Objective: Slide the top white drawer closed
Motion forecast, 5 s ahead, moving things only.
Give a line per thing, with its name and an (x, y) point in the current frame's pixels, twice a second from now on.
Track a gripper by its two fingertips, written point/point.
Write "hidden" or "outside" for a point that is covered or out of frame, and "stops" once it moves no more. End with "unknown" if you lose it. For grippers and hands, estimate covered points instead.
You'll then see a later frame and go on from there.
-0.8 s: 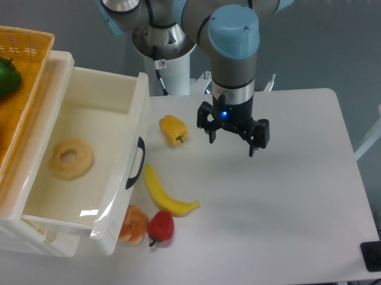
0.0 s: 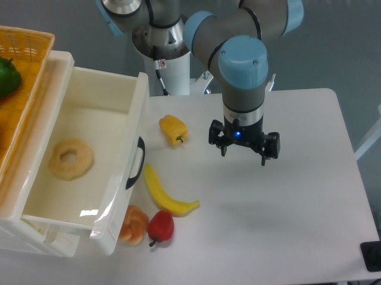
white drawer with black handle: (87, 158) (87, 158) (87, 158) (87, 158) (87, 158) (87, 158) (87, 158) (86, 158) (83, 157) (81, 156) (74, 155)
tan ring-shaped donut: (71, 159) (71, 159) (71, 159) (71, 159) (71, 159) (71, 159) (71, 159) (69, 158) (67, 157) (65, 157) (58, 156)
gripper: (262, 163)/(226, 152) (259, 167)/(222, 164) (229, 180)/(195, 175) (208, 192)/(174, 186) (202, 192)/(169, 185) (195, 189)/(162, 182) (192, 189)/(158, 182) (190, 188)/(157, 181) (185, 185)/(152, 178) (182, 181)/(148, 174) (175, 181)/(141, 173)

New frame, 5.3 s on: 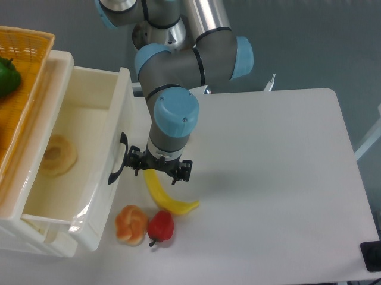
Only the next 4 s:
white drawer with black handle: (71, 154) (62, 153) (52, 151) (44, 149) (38, 148) (34, 148) stops
tan ring-shaped donut: (55, 155) (46, 153) (37, 151) (32, 150) hidden hidden hidden hidden hidden
gripper: (172, 181)/(138, 173) (162, 180)/(127, 171) (152, 180)/(117, 170) (144, 180)/(110, 169) (139, 178)/(104, 167) (135, 178)/(101, 167) (131, 178)/(97, 166) (132, 179)/(97, 167) (172, 184)/(139, 170)

